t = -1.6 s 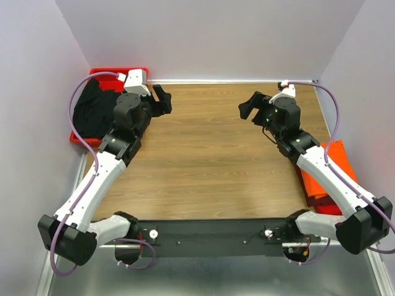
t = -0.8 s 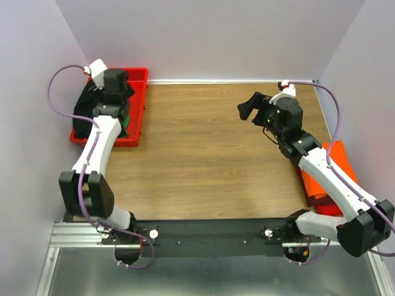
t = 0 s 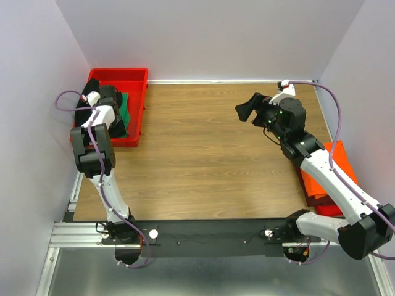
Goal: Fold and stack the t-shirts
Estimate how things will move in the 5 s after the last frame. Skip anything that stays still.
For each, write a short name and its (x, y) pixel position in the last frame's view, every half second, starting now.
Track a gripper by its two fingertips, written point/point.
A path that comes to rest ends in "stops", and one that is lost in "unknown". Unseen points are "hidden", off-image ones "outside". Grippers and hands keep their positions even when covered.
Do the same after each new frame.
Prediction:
black t-shirt: (100, 112) (114, 100) (128, 87) (169, 99) (196, 145) (196, 145) (196, 145) (197, 145) (212, 142) (225, 142) (231, 143)
robot's left gripper: (109, 127)/(111, 124) (103, 108)/(103, 108) (117, 56)/(117, 56) (197, 23)/(197, 23) (210, 90)/(216, 90) (172, 120)/(176, 119) (172, 133)/(176, 132) (173, 133)/(176, 132) (173, 133)/(177, 132) (166, 134)/(170, 133) (161, 129)/(167, 127)
robot's right gripper: (237, 107)/(255, 109) (236, 108)/(253, 111) (233, 110)/(250, 112) (233, 110)/(251, 112) (234, 114)/(251, 117) (234, 149)/(248, 152) (225, 148)/(238, 151) (241, 138)/(241, 138) (272, 118)/(272, 118) (292, 114)/(292, 114) (287, 116)/(287, 116)

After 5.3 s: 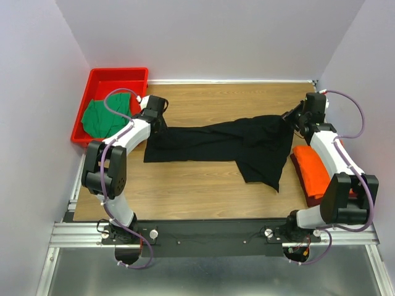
black t-shirt: (231, 143) (231, 143) (225, 119) (229, 86) (222, 91) (227, 116) (227, 114) (226, 90) (226, 84) (226, 108) (226, 108)
robot's left gripper: (155, 133)/(162, 130) (159, 136)/(163, 135) (160, 99)/(160, 99) (145, 32)/(145, 32) (142, 83)/(142, 83) (120, 77)/(120, 77) (138, 63)/(138, 63) (138, 8)/(138, 8) (157, 111)/(158, 109) (149, 104)/(153, 101) (158, 112)/(162, 110)
robot's right gripper: (283, 117)/(283, 117) (281, 118)/(281, 118) (279, 86)/(279, 86) (291, 16)/(291, 16) (291, 70)/(291, 70) (331, 62)/(331, 62) (303, 37)/(303, 37) outside (279, 107)/(282, 109) (265, 128)/(274, 136) (261, 145)/(271, 152)

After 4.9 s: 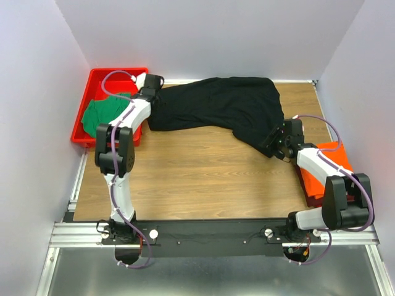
robot's left gripper: (155, 108)/(159, 106) (159, 117)/(164, 115) (161, 120)/(161, 120) (161, 121)/(161, 121) (159, 124)/(162, 123) (161, 107)/(166, 105) (162, 119)/(167, 117) (166, 122)/(166, 122) (167, 115)/(167, 115) (165, 118)/(168, 117) (168, 123)/(169, 123)
robot's right gripper: (261, 144)/(270, 151) (262, 148)/(273, 157) (267, 147)/(267, 147) (276, 125)/(276, 125) (286, 128)/(286, 128) (292, 131)/(292, 131) (289, 133)/(289, 133) stops

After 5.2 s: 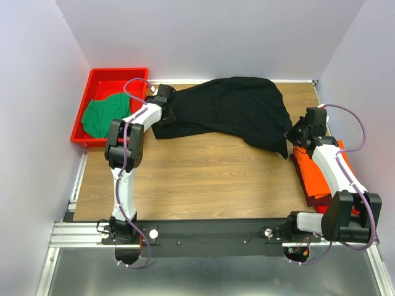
black t-shirt: (227, 111) (227, 111) (227, 112) (226, 112) (226, 112) (226, 112) (226, 112) (226, 113) (226, 114) (226, 116) (223, 121)
robot's left gripper: (169, 123)/(169, 123) (171, 124)/(171, 124) (172, 131)/(172, 131) (173, 114)/(178, 113) (186, 117)/(192, 116) (188, 117)/(194, 116) (189, 121)/(195, 120) (192, 122)/(193, 122) (193, 127)/(193, 127) (192, 134)/(192, 134) (202, 158)/(202, 158)
robot's right gripper: (285, 135)/(285, 135) (284, 135)/(284, 135) (283, 135)/(283, 135) (283, 135)/(283, 135) (282, 134)/(282, 134) (281, 135)/(281, 135) (281, 134)/(281, 134) (280, 136)/(280, 136) (280, 140)/(280, 140) (278, 140)/(281, 143) (276, 139)/(283, 145)

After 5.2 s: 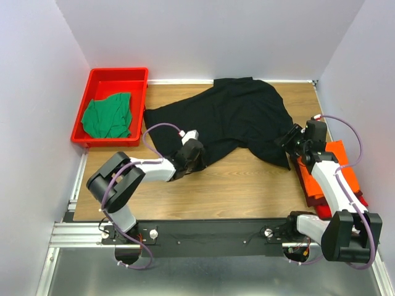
robot's left gripper: (205, 163)/(205, 163) (190, 154)/(194, 152) (165, 155)/(169, 153) (163, 155)/(167, 152) (164, 153)/(168, 151) (166, 154)/(168, 153) (167, 156)/(169, 155) (165, 149)/(167, 147) (163, 151)/(166, 149) (163, 150)/(166, 149) (166, 149)/(166, 149)

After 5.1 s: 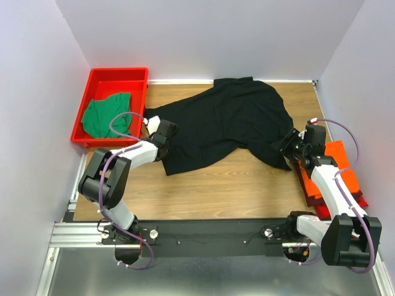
black t-shirt: (222, 123) (222, 123) (222, 124) (221, 127) (220, 132) (220, 135) (219, 136) (219, 137) (218, 136) (217, 134) (215, 133)
robot's left gripper: (167, 149)/(167, 149) (168, 145)/(168, 145) (178, 154)/(178, 154) (192, 190)/(192, 190) (188, 201)/(188, 201) (182, 201)/(182, 201) (180, 196)/(180, 196) (181, 171)/(186, 171) (170, 146)/(171, 145) (161, 116)/(162, 116) (160, 105)/(163, 105)
robot's right gripper: (273, 144)/(281, 151) (273, 144)/(281, 151) (273, 144)/(281, 151) (274, 144)/(283, 151) (277, 145)/(287, 153) (279, 146)/(290, 154) (284, 129)/(295, 139) (267, 116)/(279, 123) (258, 116)/(270, 121) (258, 123)/(270, 130) (244, 139)/(255, 146)

